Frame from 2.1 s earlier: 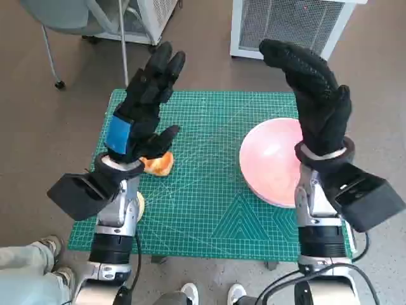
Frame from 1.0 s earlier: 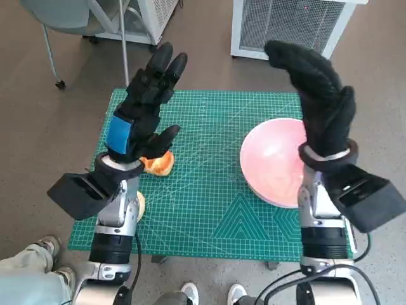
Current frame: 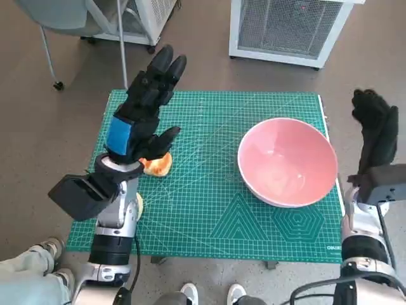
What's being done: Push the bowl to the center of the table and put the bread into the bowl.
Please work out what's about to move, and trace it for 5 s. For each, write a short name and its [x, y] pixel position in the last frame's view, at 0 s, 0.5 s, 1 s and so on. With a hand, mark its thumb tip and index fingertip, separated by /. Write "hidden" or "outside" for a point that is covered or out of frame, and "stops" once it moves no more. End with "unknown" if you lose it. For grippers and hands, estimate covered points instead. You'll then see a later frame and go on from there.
pink bowl: [289, 163] [289, 163] [269, 156] [247, 156] [232, 158] stops
hand on the left: [178, 130]/[184, 57] [178, 130]/[183, 57] [177, 129]/[183, 58] [175, 129]/[181, 57] [173, 128]/[177, 55] [173, 129]/[178, 58] [174, 129]/[179, 58] [177, 129]/[182, 58] [173, 133]/[180, 58] [159, 137]/[166, 62] [151, 141]/[165, 80]
hand on the right: [395, 107]/[362, 92] [376, 123]/[346, 113] [340, 126]/[311, 120] [319, 119]/[289, 114] [302, 109]/[271, 106] [304, 102]/[273, 100] [329, 82]/[286, 69] [326, 91]/[266, 57] [326, 107]/[257, 63] stops

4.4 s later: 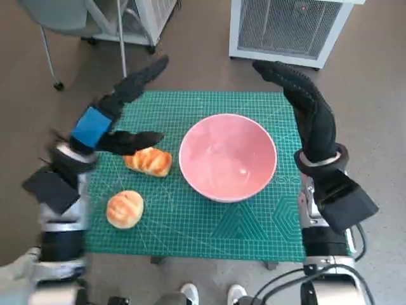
oblong bread loaf: [149, 161] [149, 161] [149, 161] [149, 161] [149, 161] [150, 162] [152, 170] [150, 176] stops
hand on the left: [161, 137]/[166, 58] [153, 140]/[165, 76] [144, 143]/[164, 94] [138, 149]/[164, 112] [143, 164]/[167, 128] [142, 172]/[160, 140] [143, 163]/[158, 143] [140, 153]/[157, 140] [138, 133]/[157, 125] [137, 141]/[158, 122] [136, 174]/[163, 139]
hand on the right: [324, 107]/[255, 64] [324, 106]/[257, 63] [325, 105]/[258, 62] [327, 104]/[260, 62] [330, 105]/[262, 61] [332, 103]/[263, 60] [335, 100]/[266, 59] [334, 101]/[266, 60] [337, 101]/[267, 62] stops

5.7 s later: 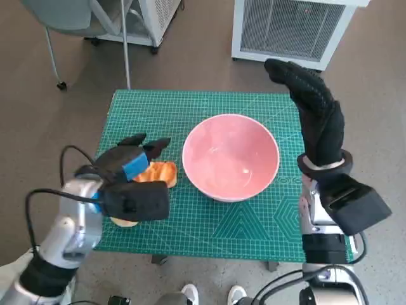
oblong bread loaf: [150, 176] [150, 176] [150, 174] [150, 171] [169, 160] [202, 143] [228, 135] [227, 163] [228, 166] [228, 169] [228, 171]
hand on the left: [150, 194]/[169, 140] [155, 193]/[171, 150] [155, 189]/[171, 153] [154, 186]/[171, 155] [172, 176]/[192, 147] [201, 162]/[227, 133] [224, 155]/[255, 126] [222, 179]/[253, 150] [181, 184]/[209, 145] [140, 189]/[166, 140] [105, 198]/[129, 141]

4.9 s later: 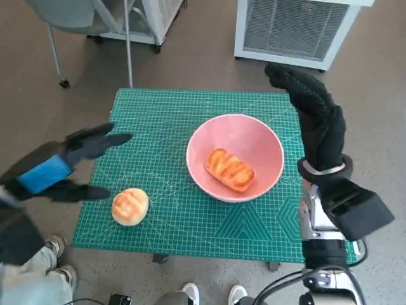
round bread bun: [126, 208] [126, 208] [126, 208] [127, 207] [131, 201] [132, 191] [161, 165] [191, 138] [213, 133] [224, 158] [223, 161]
hand on the left: [108, 193]/[131, 137] [95, 219]/[121, 159] [114, 227]/[138, 175] [126, 226]/[148, 179] [133, 222]/[152, 181] [134, 211]/[154, 182] [163, 186]/[186, 155] [192, 161]/[218, 129] [213, 154]/[242, 121] [222, 172]/[254, 141] [220, 166]/[248, 115]
hand on the right: [339, 107]/[267, 68] [329, 107]/[262, 72] [329, 107]/[261, 72] [332, 106]/[263, 71] [338, 106]/[267, 68] [341, 106]/[270, 67] [341, 105]/[269, 67] [340, 104]/[269, 67] [341, 104]/[269, 67] [344, 106]/[271, 68] [345, 106]/[271, 67]

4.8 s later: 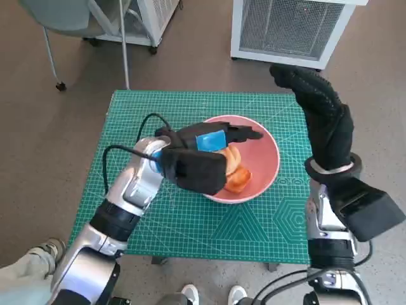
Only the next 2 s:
hand on the left: [222, 178]/[261, 136] [216, 149]/[228, 82] [205, 130]/[204, 51] [187, 127]/[192, 54] [177, 125]/[185, 56]
hand on the right: [346, 106]/[272, 68] [344, 105]/[270, 66] [342, 102]/[267, 63] [338, 98]/[263, 57] [336, 95]/[261, 54]

